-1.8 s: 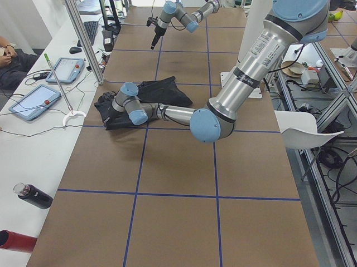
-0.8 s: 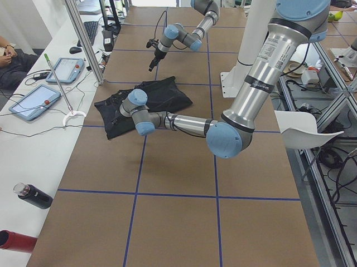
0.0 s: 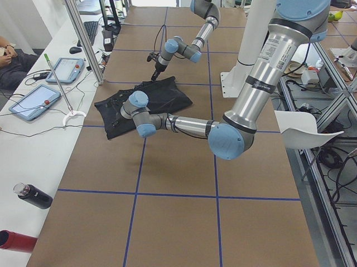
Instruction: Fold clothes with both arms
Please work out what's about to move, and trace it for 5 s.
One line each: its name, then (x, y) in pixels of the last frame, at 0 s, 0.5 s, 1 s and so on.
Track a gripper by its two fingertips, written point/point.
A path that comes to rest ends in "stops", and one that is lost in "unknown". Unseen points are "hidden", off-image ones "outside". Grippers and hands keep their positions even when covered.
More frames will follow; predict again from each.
black garment: (142, 105) (142, 105) (142, 105) (149, 101) (158, 95) (163, 92) stops
robot's right gripper: (152, 83)/(154, 79) (152, 83)/(155, 80) (153, 83)/(154, 82) (156, 80)/(156, 80) (176, 75)/(176, 74) (185, 74)/(185, 74) (186, 73)/(186, 73) (180, 71)/(182, 67) (168, 77)/(171, 69) (163, 83)/(166, 73) (165, 84)/(167, 73)

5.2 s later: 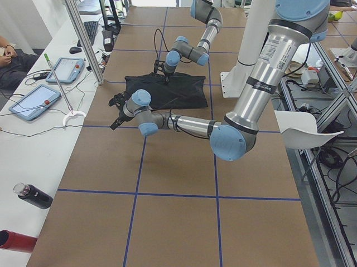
robot's right gripper: (166, 83)/(167, 72) (166, 82)/(168, 71) (167, 79)/(168, 68) (166, 70)/(166, 59) (166, 67)/(166, 56) (178, 73)/(177, 62) (194, 77)/(191, 68) (201, 79)/(196, 70) (200, 79)/(195, 71) (198, 77)/(195, 72) (196, 74)/(196, 74)

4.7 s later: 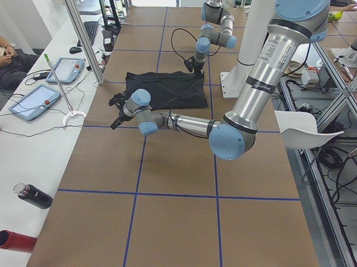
robot's right gripper: (197, 76)/(195, 73) (196, 74)/(196, 74) (197, 70)/(197, 70) (200, 66)/(200, 66) (198, 73)/(194, 68) (199, 77)/(193, 70) (198, 77)/(196, 74) (197, 77)/(195, 74) (197, 76)/(195, 74) (197, 74)/(197, 74) (197, 70)/(197, 70)

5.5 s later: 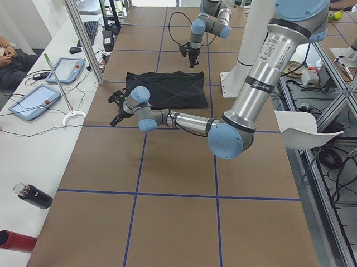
robot's left gripper: (113, 124)/(123, 115) (126, 109)/(133, 98) (162, 100)/(165, 88) (187, 105)/(188, 93) (197, 108)/(198, 97) (200, 108)/(201, 99) (202, 108)/(203, 100) (202, 107)/(203, 101) (202, 105)/(202, 104) (202, 102)/(202, 102) (203, 101)/(203, 101)
robot's right gripper: (192, 68)/(191, 68) (184, 62)/(184, 58) (181, 55)/(182, 49) (179, 53)/(181, 48) (180, 53)/(180, 48) (180, 53)/(180, 48) (179, 53)/(180, 48) (179, 53)/(180, 48) (180, 55)/(181, 49) (180, 64)/(181, 59) (182, 73)/(184, 67)

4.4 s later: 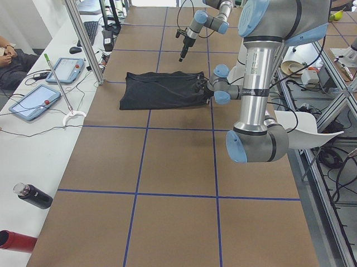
black garment: (164, 91) (164, 91) (164, 91) (164, 91) (164, 91) (164, 91) (164, 91) (168, 88) (174, 85) (171, 86) (168, 88)
robot's left gripper: (202, 102)/(202, 102) (203, 101)/(203, 101) (203, 101)/(203, 101) (202, 101)/(203, 101) (202, 101)/(202, 101) (203, 101)/(203, 100) (203, 100)/(203, 100) (203, 96)/(203, 96) (210, 80)/(210, 80) (207, 71)/(207, 71) (188, 79)/(188, 79)
robot's right gripper: (180, 62)/(181, 56) (181, 72)/(183, 66) (185, 76)/(187, 71) (190, 78)/(191, 74) (191, 78)/(192, 75) (191, 78)/(192, 76) (191, 77)/(191, 77) (191, 75)/(192, 74) (200, 65)/(200, 65) (199, 58)/(199, 58) (184, 59)/(184, 59)

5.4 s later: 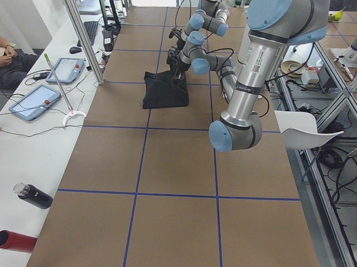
black garment: (166, 88) (164, 89) (163, 90) (162, 90) (161, 90) (160, 90) (160, 90) (157, 90) stops
robot's left gripper: (176, 81)/(176, 81) (162, 83)/(162, 83) (151, 88)/(151, 88) (142, 92)/(142, 92) (137, 91)/(142, 83) (134, 93)/(142, 85) (131, 97)/(141, 89) (131, 95)/(141, 87) (132, 95)/(142, 87) (134, 97)/(143, 89) (136, 107)/(145, 98)
robot's right gripper: (173, 60)/(173, 60) (161, 66)/(161, 66) (154, 68)/(155, 68) (150, 68)/(150, 67) (143, 66)/(147, 60) (154, 74)/(158, 68) (159, 86)/(161, 80) (148, 84)/(148, 84) (130, 70)/(130, 70) (130, 65)/(130, 65) (144, 53)/(147, 48)

